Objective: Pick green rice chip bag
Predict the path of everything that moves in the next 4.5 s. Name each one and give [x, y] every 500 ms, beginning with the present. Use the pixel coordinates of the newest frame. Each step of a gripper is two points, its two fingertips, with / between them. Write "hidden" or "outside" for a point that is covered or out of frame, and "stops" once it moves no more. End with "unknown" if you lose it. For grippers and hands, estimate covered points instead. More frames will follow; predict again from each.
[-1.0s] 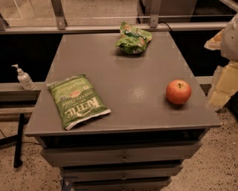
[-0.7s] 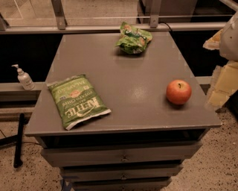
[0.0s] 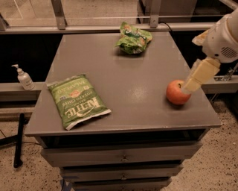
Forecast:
robot gripper: [184, 91]/[193, 40] [164, 74]/[181, 30] [147, 61]/[167, 22] [134, 55]/[154, 20] [129, 55]/[147, 24] [124, 55]/[139, 28] [123, 52]/[133, 34] [124, 49]/[132, 35] [127, 46]/[134, 34] [132, 40]/[136, 29]

